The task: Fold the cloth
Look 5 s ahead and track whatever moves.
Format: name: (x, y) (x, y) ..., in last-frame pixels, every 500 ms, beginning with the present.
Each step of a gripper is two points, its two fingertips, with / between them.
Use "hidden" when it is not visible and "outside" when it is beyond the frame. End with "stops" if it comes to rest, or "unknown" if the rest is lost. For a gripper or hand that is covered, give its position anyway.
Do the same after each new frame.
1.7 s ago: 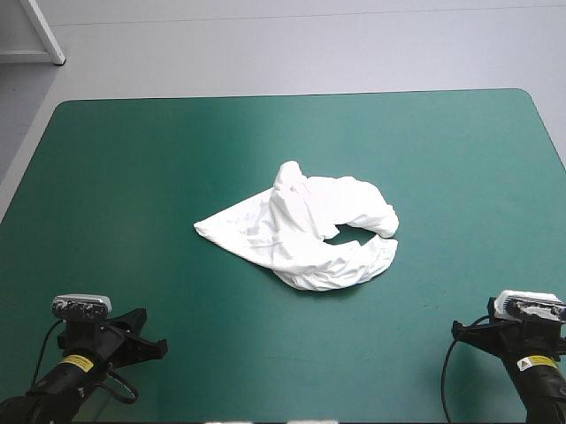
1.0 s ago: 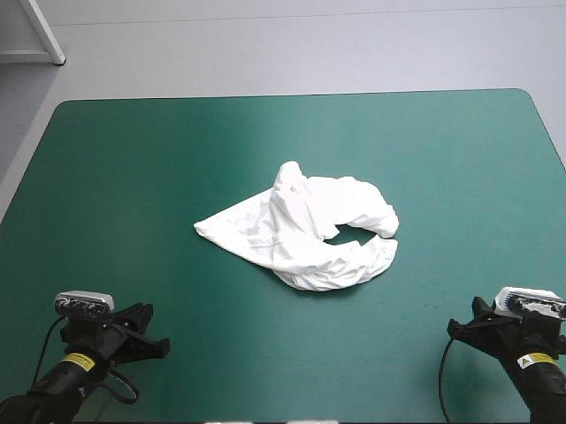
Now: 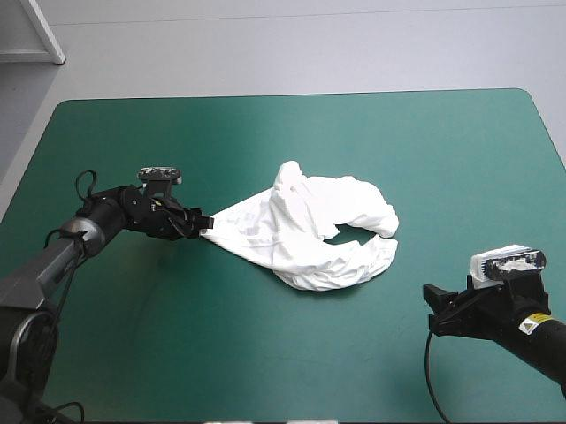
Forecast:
white t-shirt: (305, 230) (305, 230) (305, 230) (305, 230) (305, 230) (299, 226) (284, 214) (278, 209) (273, 204) (273, 221) (274, 242)
left gripper: (193, 212)/(210, 223) (201, 215)/(214, 223) (210, 218)/(218, 224) (215, 220)/(220, 224) (213, 219)/(218, 222) (190, 201)/(194, 203) (125, 150)/(130, 152) (80, 108)/(86, 111) (35, 67)/(42, 70) (109, 64)/(115, 66) (176, 108)/(180, 110)
right gripper: (425, 287)/(471, 277) (406, 276)/(439, 264) (386, 266)/(407, 252) (371, 257)/(382, 242) (370, 252)/(377, 244) (379, 234)/(383, 231) (407, 183)/(412, 180) (433, 116)/(438, 113) (458, 49)/(464, 47) (412, 43)/(417, 41) (371, 86)/(376, 85)

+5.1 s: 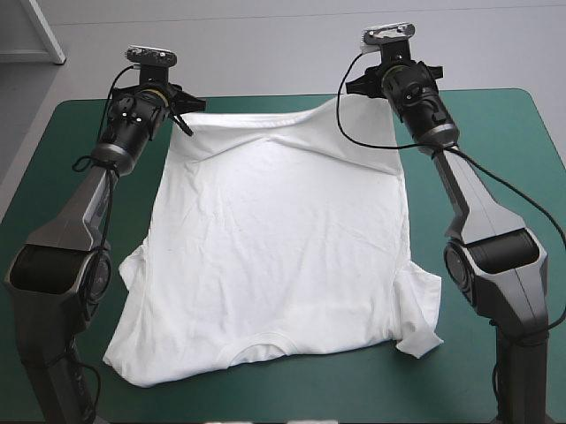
white t-shirt: (274, 244) (274, 247) (274, 247) (274, 247) (274, 247) (274, 247) (274, 247) (275, 247) (276, 247) (281, 215) (283, 160)
left gripper: (179, 115)/(183, 117) (104, 93)/(133, 93) (52, 144)/(94, 146) (81, 306)/(117, 307) (104, 317)/(135, 317) (127, 326)/(150, 326) (141, 322)/(147, 323) (140, 312)/(144, 314) (138, 307)/(142, 309) (114, 230)/(119, 232) (25, 108)/(27, 111)
right gripper: (369, 92)/(374, 91) (398, 77)/(429, 73) (416, 159)/(452, 155) (444, 284)/(481, 278) (443, 303)/(479, 297) (441, 319)/(477, 314) (438, 315)/(470, 310) (410, 318)/(441, 315) (420, 330)/(431, 328) (436, 241)/(441, 239) (524, 101)/(530, 99)

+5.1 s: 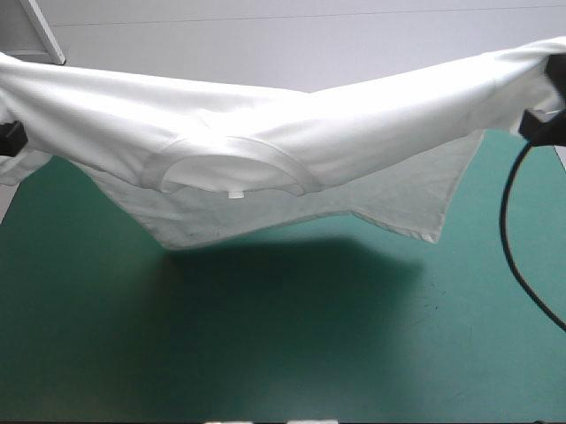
white t-shirt: (283, 146) (285, 176) (288, 206) (292, 225) (294, 229) stops
left gripper: (0, 78)/(0, 81) outside outside (162, 87)/(168, 90) (177, 105)/(191, 107) (138, 131)/(166, 133) (116, 232)/(148, 233) (134, 292)/(163, 293) (152, 294)/(171, 296) (162, 290)/(169, 292) (165, 293)/(169, 295)
right gripper: (550, 67)/(557, 64) outside outside (398, 101)/(404, 99) (388, 121)/(405, 118) (422, 139)/(455, 135) (445, 228)/(480, 223) (454, 292)/(489, 287) (453, 305)/(485, 301) (425, 301)/(453, 298) (419, 288)/(430, 286)

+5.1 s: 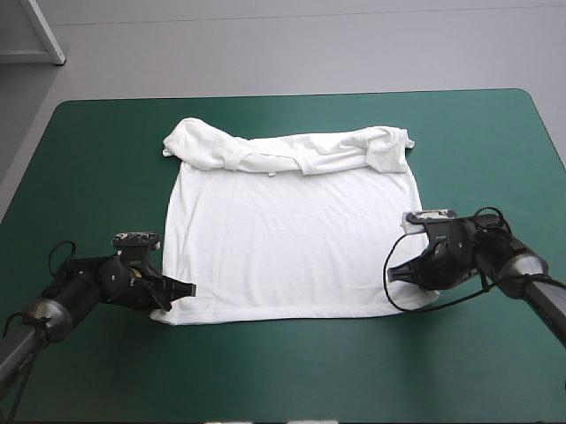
white t-shirt: (294, 230) (281, 148) (275, 122) (278, 121) (281, 120) (281, 105) (283, 118) (295, 174) (301, 211) (298, 240) (294, 268)
left gripper: (165, 294)/(170, 296) (105, 114)/(111, 116) outside outside outside outside (158, 62)/(164, 65) (181, 189)/(185, 190) (166, 257)/(176, 257) (148, 275)/(168, 274) (131, 293)/(161, 291)
right gripper: (420, 284)/(425, 283) (448, 118)/(454, 116) outside outside outside outside (406, 67)/(412, 67) (408, 210)/(414, 209) (429, 287)/(440, 285) (430, 306)/(451, 303) (431, 324)/(462, 320)

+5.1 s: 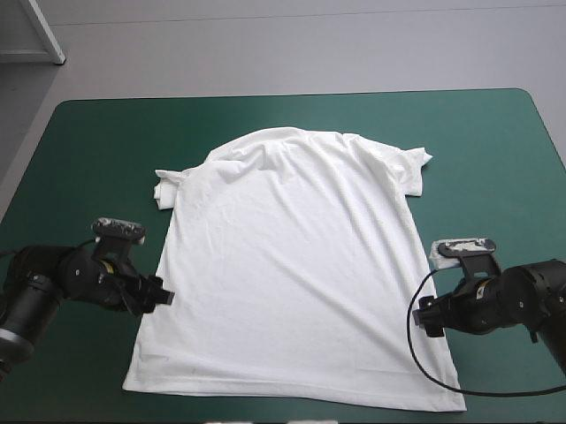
white t-shirt: (294, 275) (294, 275) (294, 275) (294, 275) (294, 275) (294, 275) (298, 229) (305, 159) (272, 152) (280, 171) (292, 191)
left gripper: (126, 298)/(159, 295) (153, 227)/(181, 228) (172, 221)/(191, 223) (177, 221)/(182, 222) (178, 221)/(182, 222) (178, 221)/(182, 222) (152, 169)/(157, 171) (113, 92)/(118, 93) (103, 57)/(108, 59) (127, 129)/(132, 131) (153, 209)/(157, 211)
right gripper: (432, 329)/(465, 324) (437, 293)/(469, 288) (432, 283)/(464, 278) (413, 246)/(442, 243) (394, 222)/(422, 219) (395, 216)/(408, 214) (424, 170)/(429, 168) (463, 104)/(469, 102) (443, 68)/(448, 65) (436, 137)/(441, 135) (430, 215)/(435, 213)

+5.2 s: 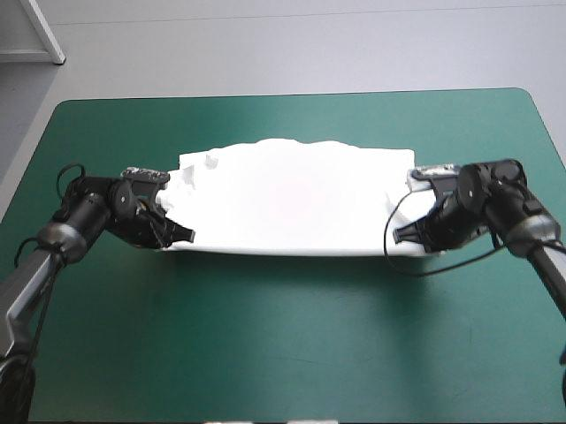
white t-shirt: (297, 201) (299, 230) (301, 247) (302, 258) stops
left gripper: (164, 246)/(169, 247) (145, 250)/(157, 251) (124, 239)/(147, 240) (122, 233)/(146, 235) (146, 234)/(159, 239) (148, 232)/(155, 237) (137, 228)/(141, 231) (183, 235)/(188, 238) (218, 248)/(228, 247) (221, 231)/(241, 220) (210, 189)/(232, 174)
right gripper: (427, 250)/(432, 248) (432, 265)/(446, 262) (433, 260)/(456, 255) (434, 257)/(462, 252) (435, 258)/(463, 253) (435, 258)/(464, 253) (436, 258)/(464, 253) (443, 254)/(471, 249) (448, 249)/(476, 244) (449, 242)/(475, 240) (447, 239)/(471, 239)

